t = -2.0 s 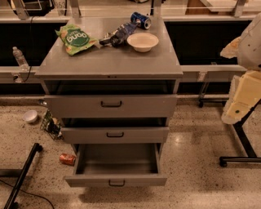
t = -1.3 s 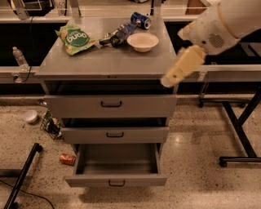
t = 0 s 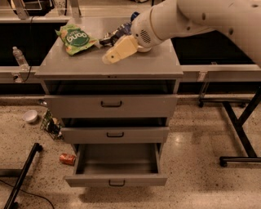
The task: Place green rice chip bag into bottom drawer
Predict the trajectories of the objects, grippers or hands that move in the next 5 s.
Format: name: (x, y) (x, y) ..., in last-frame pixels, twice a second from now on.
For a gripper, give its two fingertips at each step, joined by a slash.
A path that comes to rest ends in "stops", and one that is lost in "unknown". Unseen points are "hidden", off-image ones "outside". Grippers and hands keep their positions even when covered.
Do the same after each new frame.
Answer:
green rice chip bag: (75, 39) (75, 39) (75, 39) (75, 39) (75, 39) (75, 39) (75, 39) (75, 39) (68, 39) (65, 38) (66, 38)
robot gripper: (105, 60)/(133, 24) (96, 58)/(122, 24) (86, 56)/(110, 25) (76, 51)/(98, 24) (69, 49)/(90, 24) (65, 49)/(85, 26) (64, 49)/(82, 28) (63, 47)/(79, 30) (64, 42)/(69, 36) (65, 40)/(67, 37) (67, 40)/(69, 37)

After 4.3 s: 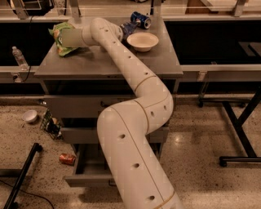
green rice chip bag: (65, 38) (65, 38) (72, 42) (81, 49) (90, 59) (96, 87) (100, 116) (101, 119) (99, 127) (98, 136) (100, 145)
robot gripper: (64, 40)/(66, 37) (66, 40)/(68, 37) (74, 42)/(75, 39) (84, 47)/(85, 44) (93, 55)/(94, 52) (102, 85)/(103, 81) (105, 112)/(106, 109) (105, 115)/(106, 111) (104, 123)/(105, 120) (103, 132)/(104, 129) (104, 141)/(105, 138)

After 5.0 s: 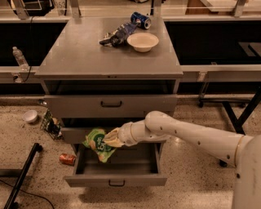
green rice chip bag: (100, 145) (105, 146) (109, 150) (114, 154) (117, 158) (123, 164) (125, 162) (126, 160) (126, 159) (128, 160) (130, 162)
robot gripper: (104, 141)/(105, 138) (108, 142)/(108, 139) (113, 148)/(113, 145) (117, 155)/(118, 152) (120, 161)/(121, 158) (124, 162)/(125, 159) (126, 160)/(126, 157) (126, 158)/(127, 156) (126, 157)/(127, 154) (128, 166)/(136, 150) (131, 176)/(146, 145)

